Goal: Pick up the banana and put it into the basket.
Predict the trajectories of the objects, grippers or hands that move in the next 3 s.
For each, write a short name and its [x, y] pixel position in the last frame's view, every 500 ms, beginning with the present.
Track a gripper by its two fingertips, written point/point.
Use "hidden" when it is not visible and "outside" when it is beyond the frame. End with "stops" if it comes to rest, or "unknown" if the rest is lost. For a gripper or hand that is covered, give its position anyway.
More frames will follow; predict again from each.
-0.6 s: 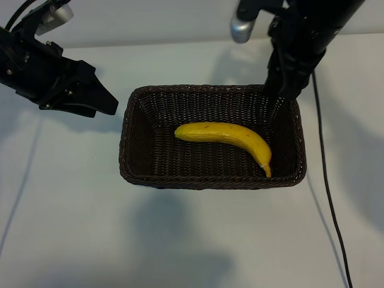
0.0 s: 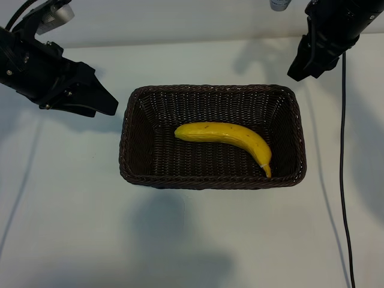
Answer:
robot's left gripper: [95, 111]/[114, 109] [95, 111]/[114, 109] [97, 109]/[116, 107] [98, 109]/[117, 107] [98, 107]/[117, 105] [97, 103]/[117, 101] [97, 103]/[117, 100]
robot's right gripper: [294, 76]/[303, 57] [320, 54]/[331, 35] [338, 80]/[349, 60] [330, 78]/[341, 59] [322, 83]/[333, 65] [317, 90]/[327, 73] [317, 90]/[327, 73]

